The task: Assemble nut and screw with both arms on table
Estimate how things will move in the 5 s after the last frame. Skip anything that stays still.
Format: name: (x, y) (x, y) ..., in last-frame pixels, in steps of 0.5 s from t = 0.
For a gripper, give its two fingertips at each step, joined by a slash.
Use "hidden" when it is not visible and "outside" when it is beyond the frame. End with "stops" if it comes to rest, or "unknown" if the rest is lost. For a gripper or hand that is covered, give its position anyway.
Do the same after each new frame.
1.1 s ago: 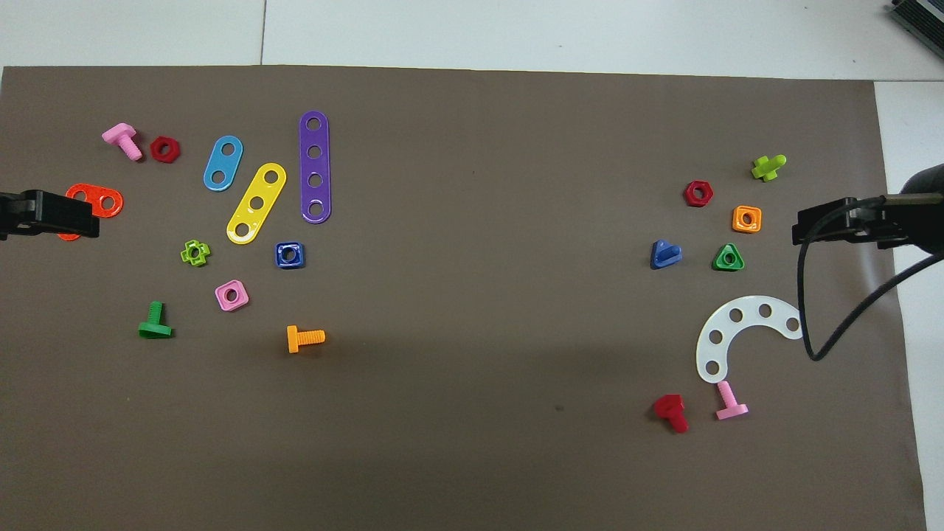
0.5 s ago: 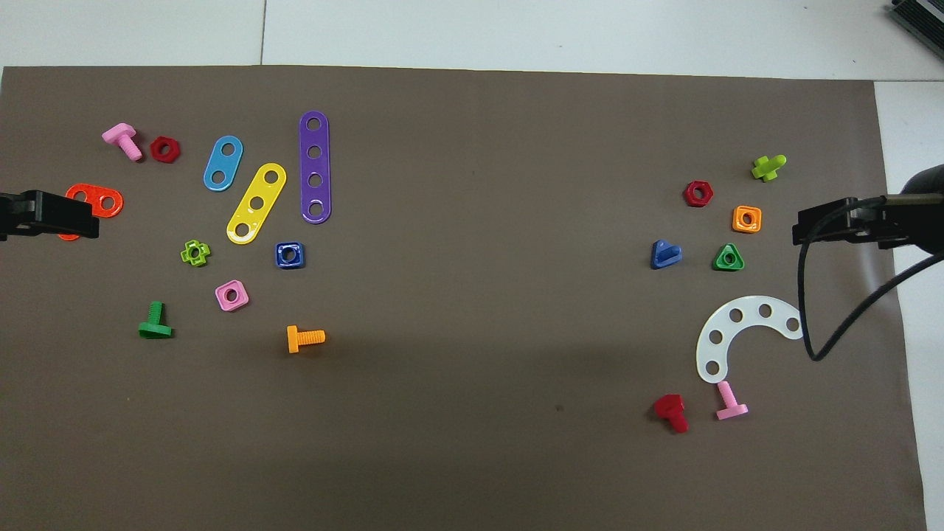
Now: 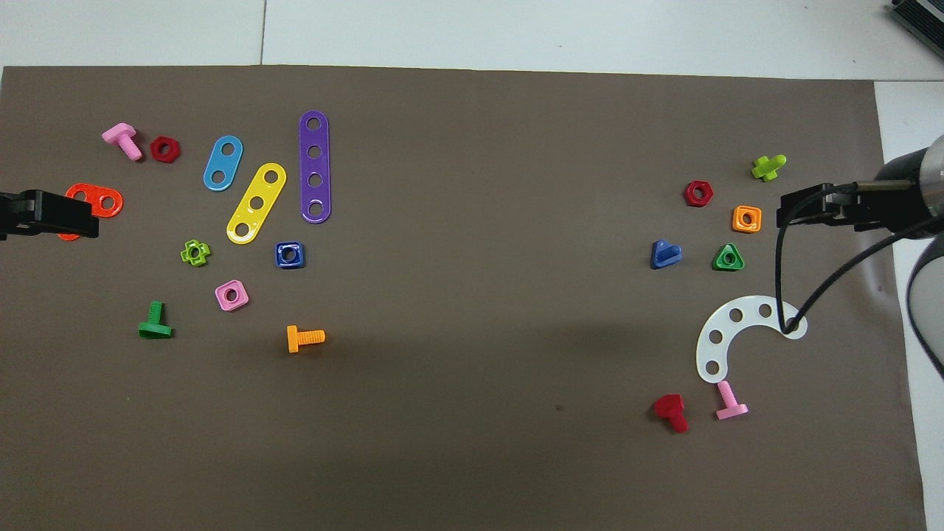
blue screw with triangular head: (665, 255) (665, 255) (665, 255) (665, 255) (665, 255) (664, 253) (634, 248) (555, 254) hidden hidden (469, 265)
blue square nut: (291, 255) (291, 255) (291, 255) (291, 255) (291, 255) (291, 255) (291, 255) (291, 255) (291, 255) (309, 241) (358, 232)
robot's left gripper: (87, 225)/outside (114, 234)/(27, 234) (114, 225)/(26, 224) (177, 218)/(101, 217) (263, 218)/(202, 216) (290, 241)/(237, 242) (312, 250)/(265, 252) (308, 248)/(266, 249) (300, 248)/(276, 248) (298, 227)/(272, 226) (372, 224)/(346, 226)
robot's right gripper: (857, 220)/(783, 217) (789, 204)/(730, 202) (724, 204)/(674, 206) (691, 230)/(647, 233) (682, 251)/(643, 254) (672, 252)/(657, 253) (649, 237)/(638, 237) (551, 252)/(540, 250) (489, 259)/(479, 256) (482, 268)/(458, 263) (553, 238)/(498, 223)

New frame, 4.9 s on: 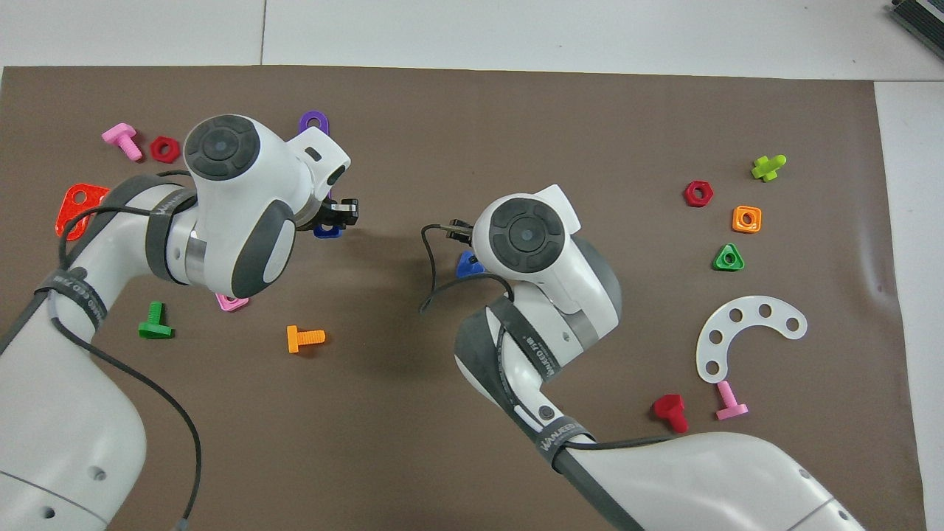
blue square nut: (327, 226) (430, 247) (475, 266) (472, 266) hidden (466, 267) stops
robot's left gripper: (336, 218)/(310, 219) (442, 238)/(415, 241) (488, 262)/(462, 264) (482, 256)/(456, 258) (478, 259)/(453, 261) (489, 257)/(439, 258) (438, 210)/(383, 217) (270, 173)/(204, 177) (168, 223)/(95, 226) (165, 210)/(88, 215) (151, 211)/(70, 216)
robot's right gripper: (522, 250)/(470, 236) (637, 227)/(578, 212) (782, 228)/(716, 220) (853, 214)/(777, 207) (871, 224)/(792, 220) (871, 233)/(792, 230) (871, 233)/(791, 230) (866, 234)/(787, 231) (873, 239)/(793, 236) stops

